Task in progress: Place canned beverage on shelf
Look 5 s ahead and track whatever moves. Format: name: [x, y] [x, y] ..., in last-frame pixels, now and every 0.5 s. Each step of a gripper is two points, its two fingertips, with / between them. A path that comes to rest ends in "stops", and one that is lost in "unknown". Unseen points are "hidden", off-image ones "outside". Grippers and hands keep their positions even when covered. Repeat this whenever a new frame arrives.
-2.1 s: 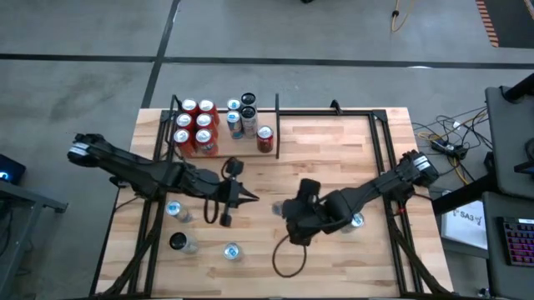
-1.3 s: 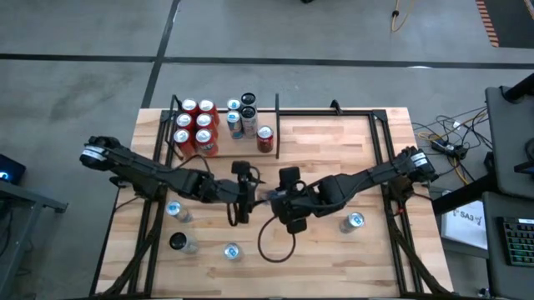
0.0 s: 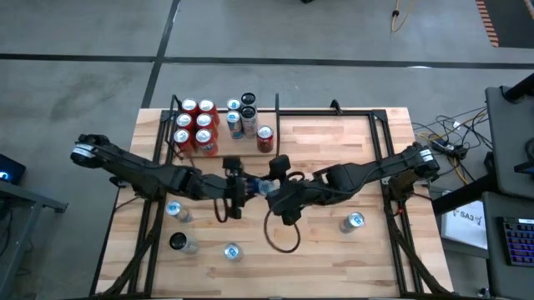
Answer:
slim blue and silver can: [262, 187] [234, 168] [230, 161] [225, 153] [222, 148] [224, 148] [227, 148] [236, 127] [237, 125] [229, 137] [226, 145]
robot's left gripper: [259, 177]/[260, 190] [238, 157]/[241, 171] [222, 141]/[229, 153] [218, 136]/[226, 148] [228, 138]/[235, 150] [231, 139]/[239, 151] [229, 137]/[239, 152] [224, 134]/[235, 149] [198, 121]/[210, 136] [194, 123]/[205, 138] [195, 123]/[205, 139]
robot's right gripper: [266, 196]/[262, 178] [260, 173]/[258, 154] [236, 154]/[237, 137] [223, 156]/[224, 136] [220, 154]/[222, 134] [220, 154]/[222, 134] [220, 151]/[222, 136] [228, 134]/[231, 118] [230, 124]/[234, 110] [222, 137]/[226, 124] [219, 143]/[225, 133]

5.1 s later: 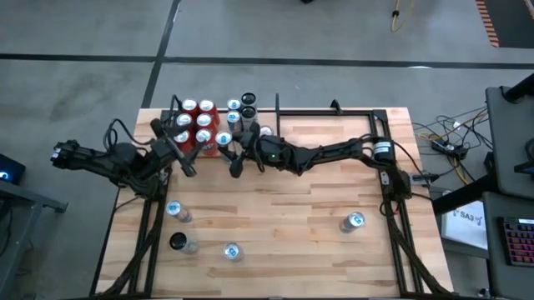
slim blue and silver can: [226, 147] [228, 150] [228, 154] [227, 160] [226, 163] [226, 163] [226, 163] [225, 164] [223, 151] [228, 149] [232, 149]
robot's left gripper: [195, 124]/[206, 139] [195, 125]/[205, 141] [200, 135]/[208, 151] [214, 155]/[216, 173] [226, 149]/[228, 165] [227, 146]/[229, 163] [227, 149]/[229, 166] [230, 152]/[231, 165] [224, 135]/[229, 146] [229, 131]/[236, 140] [231, 136]/[239, 144]
robot's right gripper: [218, 145]/[224, 134] [218, 150]/[224, 140] [221, 151]/[228, 141] [218, 161]/[224, 149] [218, 161]/[224, 150] [218, 161]/[224, 150] [216, 163]/[222, 151] [216, 164]/[221, 151] [222, 158]/[230, 142] [244, 148]/[251, 131] [253, 145]/[259, 128]

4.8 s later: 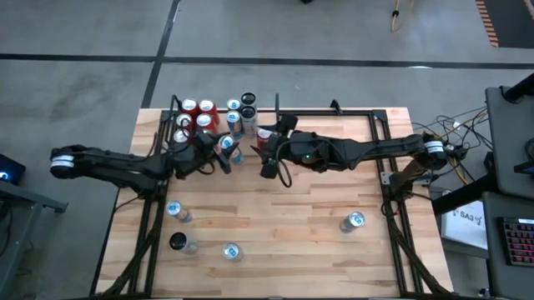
robot's left gripper: [231, 133]/[238, 141] [229, 134]/[239, 141] [232, 133]/[243, 139] [233, 128]/[243, 134] [231, 127]/[241, 133] [231, 127]/[241, 132] [234, 127]/[244, 133] [233, 127]/[245, 133] [232, 125]/[244, 131] [228, 124]/[240, 134] [225, 138]/[225, 139]
robot's right gripper: [251, 145]/[258, 128] [256, 145]/[261, 128] [260, 144]/[265, 128] [260, 144]/[265, 128] [260, 144]/[265, 128] [260, 145]/[265, 128] [260, 145]/[265, 128] [260, 145]/[265, 128] [260, 145]/[265, 128] [260, 145]/[264, 133] [247, 134]/[247, 134]

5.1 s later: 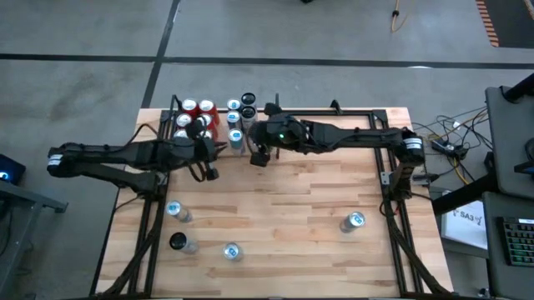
robot's left gripper: [227, 143]/[227, 144] [231, 145]/[231, 145] [234, 144]/[234, 144] [232, 141]/[232, 141] [226, 134]/[226, 134] [227, 135]/[227, 135] [226, 131]/[226, 131] [225, 131]/[225, 131] [227, 135]/[227, 135] [225, 131]/[225, 131] [227, 140]/[227, 140]

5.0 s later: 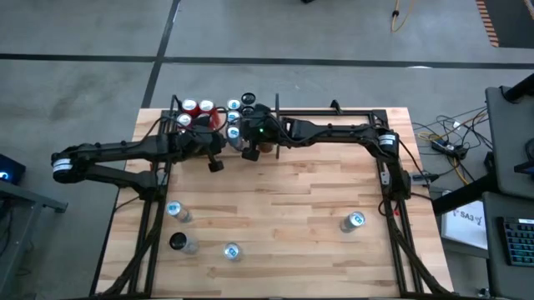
robot's left gripper: [227, 140]/[227, 140] [227, 139]/[227, 139] [225, 136]/[225, 136] [225, 136]/[225, 136] [224, 136]/[224, 136] [229, 164]/[229, 164] [231, 196]/[231, 196] [211, 212]/[211, 212] [187, 237]/[187, 238] [177, 235]/[177, 254] [177, 233]/[178, 254]
robot's right gripper: [241, 129]/[241, 129] [241, 131]/[241, 131] [240, 135]/[240, 135] [240, 134]/[240, 134] [243, 132]/[243, 132] [253, 153]/[253, 153] [279, 194]/[279, 194] [289, 207]/[289, 206] [289, 207]/[289, 207] [291, 211]/[291, 211] [292, 214]/[292, 213]

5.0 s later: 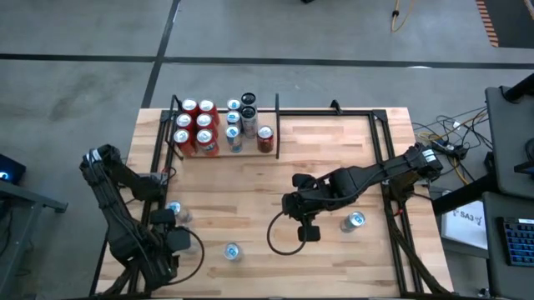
white can with black top: [184, 243] [184, 243] [184, 243] [184, 243] [184, 243] [184, 243] [184, 243] [183, 243] [186, 235] hidden [237, 151]
robot's left gripper: [177, 233]/[178, 254] [180, 230]/[181, 251] [180, 236]/[181, 257] [179, 231]/[180, 252] [179, 233]/[180, 253] [179, 229]/[181, 251] [180, 232]/[183, 253] [181, 234]/[183, 253] [183, 227]/[185, 243] [212, 192]/[213, 208] [235, 147]/[237, 163]
robot's right gripper: [292, 214]/[292, 213] [292, 214]/[292, 214] [292, 214]/[292, 214] [292, 214]/[292, 214] [292, 214]/[292, 214] [292, 214]/[292, 214] [292, 214]/[292, 214] [293, 216]/[293, 216] [283, 218]/[283, 218] [275, 217]/[275, 217] [288, 211]/[288, 211]

